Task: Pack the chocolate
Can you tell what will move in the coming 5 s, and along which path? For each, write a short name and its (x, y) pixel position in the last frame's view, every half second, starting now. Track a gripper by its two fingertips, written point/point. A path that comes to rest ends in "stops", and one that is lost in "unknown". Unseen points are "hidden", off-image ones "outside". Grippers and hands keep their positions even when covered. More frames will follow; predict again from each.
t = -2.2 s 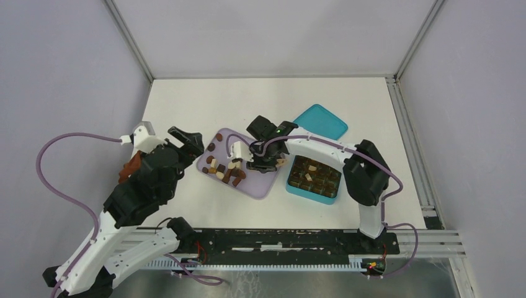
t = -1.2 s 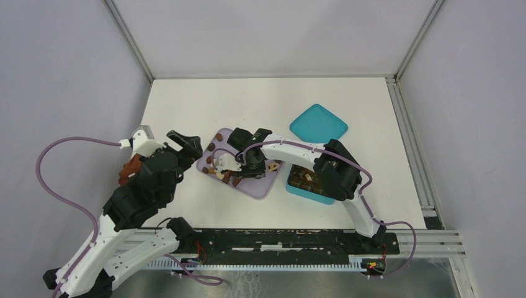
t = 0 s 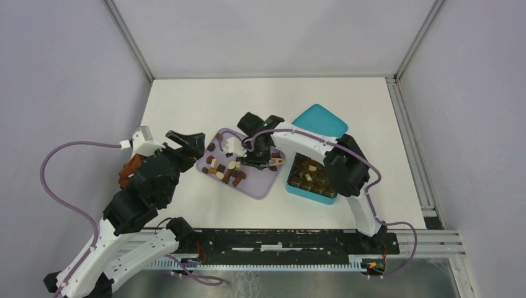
wooden tongs: (261, 161) (269, 148) (275, 138) (274, 139) (272, 142) (274, 143) stops
robot's left gripper: (187, 146)/(203, 133) (226, 140)/(235, 129) (252, 129)/(264, 118) (255, 133)/(266, 122) (260, 129)/(261, 128) (257, 129)/(258, 128) (260, 129)/(261, 127) (260, 128)/(261, 127) (260, 131)/(260, 129) (259, 131)/(260, 130) (257, 136)/(261, 125)
robot's right gripper: (260, 168)/(260, 160) (271, 140)/(272, 133) (267, 142)/(267, 136) (265, 142)/(265, 137) (261, 146)/(262, 141) (261, 152)/(261, 142) stops

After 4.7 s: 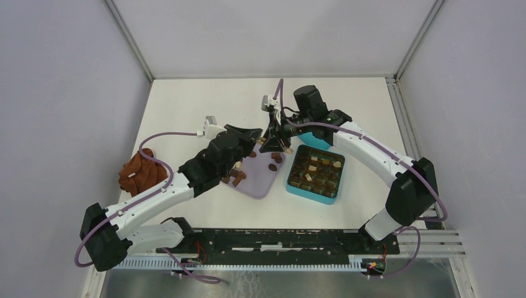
wooden tongs: (275, 145) (274, 147) (276, 146) (275, 156) (273, 156) (272, 156) (271, 157) (270, 159) (270, 165) (271, 170) (270, 173)
brown oval chocolate: (242, 175) (242, 175) (242, 175) (242, 175) (242, 175) (242, 175) (242, 175) (244, 175) (249, 177) stops
white square chocolate: (238, 165) (238, 165) (238, 165) (238, 165) (238, 165) (238, 165) (238, 165) (239, 165) (244, 167) (247, 169) hidden
robot's left gripper: (259, 131)/(260, 130) (252, 139)/(259, 124) (222, 136)/(237, 124) (207, 144)/(223, 132) (195, 149)/(210, 140) (195, 152)/(205, 147) (199, 154)/(205, 151) (202, 157)/(205, 156) (203, 168)/(206, 167) (195, 146)/(206, 140) (195, 138)/(204, 131)
robot's right gripper: (260, 150)/(260, 144) (260, 149)/(260, 145) (266, 151)/(267, 144) (267, 161)/(267, 153) (266, 163)/(267, 155) (264, 162)/(264, 155) (264, 162)/(264, 155) (263, 162)/(264, 155) (263, 167)/(263, 160) (269, 179)/(269, 171) (270, 183)/(270, 175)

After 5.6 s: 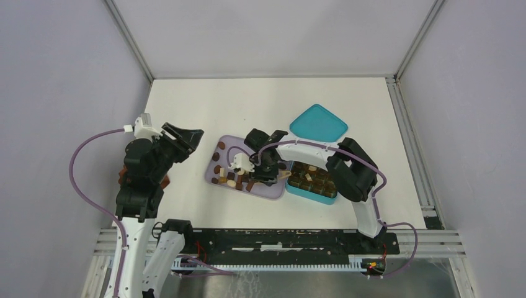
wooden tongs: (269, 176) (267, 176) (265, 176) (265, 177) (265, 174) (270, 158) (275, 142) (276, 137) (275, 134) (271, 124) (271, 122)
robot's left gripper: (194, 137)/(202, 130) (192, 137)/(200, 130) (191, 137)/(199, 130) (191, 136)/(199, 128) (193, 136)/(201, 129) (216, 128)/(221, 128) (267, 124)/(275, 135) (274, 121)/(278, 126) (277, 120)/(277, 120) (260, 102)/(260, 102) (256, 98)/(256, 98)
robot's right gripper: (269, 185)/(268, 176) (267, 184)/(266, 174) (266, 184)/(266, 174) (266, 183)/(265, 174) (265, 179)/(265, 171) (267, 142)/(267, 135) (267, 138)/(266, 132) (268, 141)/(266, 135) (269, 145)/(265, 132) (268, 139)/(264, 130) (262, 127)/(259, 121)

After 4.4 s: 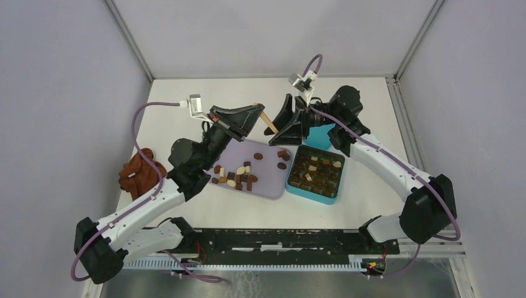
wooden tongs: (271, 124) (271, 123) (271, 121) (271, 121) (272, 124) (275, 139) (277, 166) (270, 173) (267, 174) stops
robot's left gripper: (262, 104)/(263, 104) (256, 99)/(256, 99) (256, 99)/(256, 99) (256, 100)/(256, 100) (246, 105)/(252, 101) (196, 114)/(206, 108) (187, 133)/(199, 125) (192, 137)/(204, 129) stops
robot's right gripper: (269, 142)/(265, 132) (263, 128)/(260, 122) (258, 124)/(255, 121) (255, 120)/(254, 119) (257, 120)/(256, 119) (263, 143)/(265, 136) (273, 175)/(272, 166) (272, 181)/(271, 172) (273, 181)/(272, 172) (268, 180)/(267, 172) (266, 179)/(266, 173)

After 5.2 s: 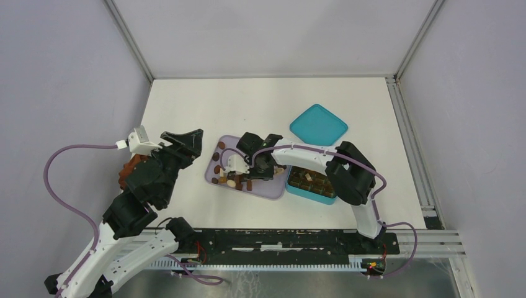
wooden tongs: (263, 173) (271, 157) (318, 152) (334, 168) (343, 179) (343, 182) (339, 176) (310, 170) (281, 168) (266, 168) (262, 167)
brown oval chocolate: (244, 177) (253, 157) (299, 147) (315, 165) (325, 178) (325, 183) (322, 182) stops
robot's left gripper: (189, 138)/(201, 129) (194, 137)/(206, 128) (223, 133)/(238, 125) (254, 144)/(270, 140) (265, 147)/(281, 147) (266, 148)/(282, 147) (263, 145)/(279, 145) (235, 128)/(255, 126) (202, 130)/(220, 123) (198, 147)/(216, 139) (194, 153)/(212, 144)
robot's right gripper: (266, 178)/(266, 173) (270, 162)/(270, 156) (312, 156)/(314, 151) (335, 179)/(337, 174) (337, 183)/(339, 178) (338, 186)/(339, 179) (336, 186)/(338, 178) (302, 174)/(302, 166) (267, 181)/(266, 174) (263, 176)/(263, 169) (263, 173)/(264, 166)

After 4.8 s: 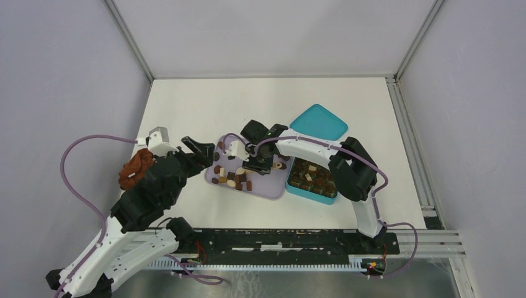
wooden tongs: (261, 167) (263, 168) (264, 168) (265, 168) (263, 167) (257, 166) (268, 161) (280, 155) (318, 163) (345, 180) (352, 187)
white square chocolate: hidden hidden hidden hidden hidden hidden hidden (267, 151) (299, 159) (326, 177) (334, 185)
robot's left gripper: (195, 153)/(213, 144) (193, 152)/(211, 143) (195, 152)/(213, 143) (196, 151)/(214, 142) (195, 151)/(214, 142) (195, 151)/(214, 142) (195, 151)/(214, 142) (195, 150)/(213, 141) (207, 145)/(224, 137) (221, 145)/(239, 138) (220, 143)/(238, 135)
robot's right gripper: (262, 173)/(262, 166) (264, 173)/(264, 166) (264, 173)/(265, 165) (265, 173)/(266, 164) (264, 174)/(265, 166) (260, 174)/(260, 166) (260, 170)/(260, 169) (262, 159)/(263, 158) (313, 164)/(313, 162) (346, 185)/(347, 183) (347, 190)/(348, 184)

